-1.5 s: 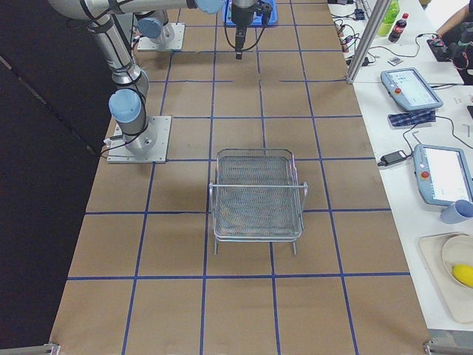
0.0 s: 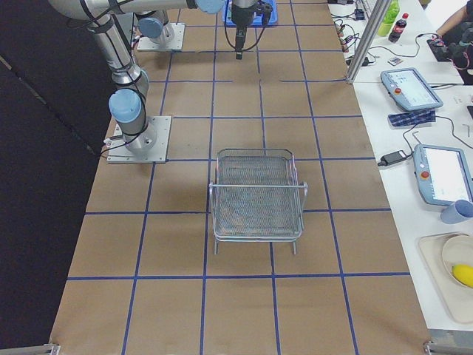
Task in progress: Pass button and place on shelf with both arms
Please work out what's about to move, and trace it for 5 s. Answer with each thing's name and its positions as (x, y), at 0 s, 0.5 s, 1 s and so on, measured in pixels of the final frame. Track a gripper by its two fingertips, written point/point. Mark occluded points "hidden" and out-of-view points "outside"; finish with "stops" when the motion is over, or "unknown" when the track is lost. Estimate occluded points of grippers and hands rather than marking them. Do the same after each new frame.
robot's left gripper: outside outside outside outside outside outside outside/(266, 0) (252, 3)/(265, 5) (254, 7)/(261, 8) (256, 6)/(261, 7) outside

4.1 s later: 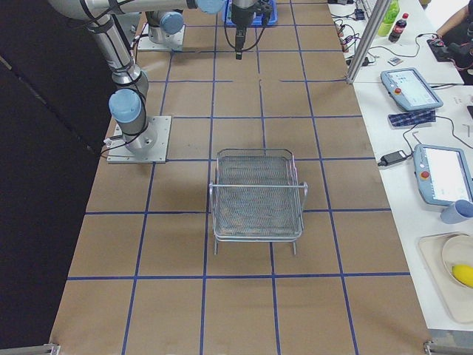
robot's left gripper: (255, 7)/(260, 8) (257, 4)/(261, 5) outside (262, 3)/(268, 3) (259, 18)/(265, 18) (254, 24)/(261, 25) (251, 28)/(257, 30) (251, 29)/(258, 30) (252, 31)/(259, 33) (250, 35)/(257, 37) (250, 36)/(256, 37)
robot's right gripper: (241, 45)/(238, 59) (241, 45)/(238, 59) (241, 45)/(238, 59) (241, 45)/(238, 59) (241, 45)/(238, 59) (241, 45)/(238, 59) (241, 46)/(239, 59) (241, 46)/(238, 60) (245, 51)/(241, 65) (248, 49)/(241, 64) (259, 50)/(252, 69)

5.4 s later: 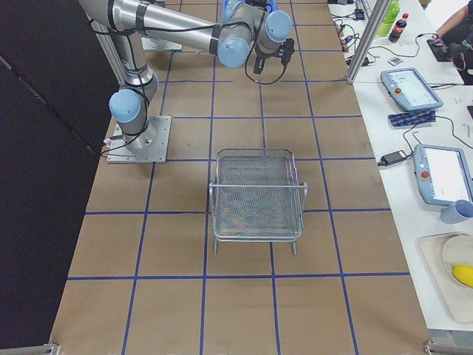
red and black push button: hidden hidden hidden hidden hidden hidden hidden hidden hidden (262, 119) (256, 149)
robot's left gripper: (250, 36)/(257, 37) (250, 39)/(256, 40) (249, 40)/(256, 41) (249, 40)/(256, 41) (251, 38)/(257, 40) (251, 38)/(258, 40) (247, 35)/(262, 38) (259, 26)/(273, 26) (263, 10)/(275, 10) outside outside
robot's right gripper: (261, 46)/(256, 67) (261, 30)/(258, 53) (259, 30)/(254, 52) (256, 29)/(251, 51) (256, 30)/(252, 49) (256, 34)/(253, 43) (256, 35)/(254, 42) (260, 44)/(258, 52) (264, 86)/(263, 93) (268, 126)/(268, 133) (256, 151)/(256, 159)

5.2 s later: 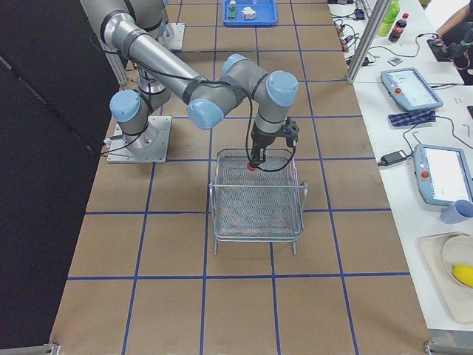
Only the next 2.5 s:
robot's right gripper: (252, 156)/(252, 164) (247, 161)/(246, 173) (247, 143)/(246, 164) (251, 96)/(254, 116) (245, 56)/(245, 73) (243, 39)/(240, 54)

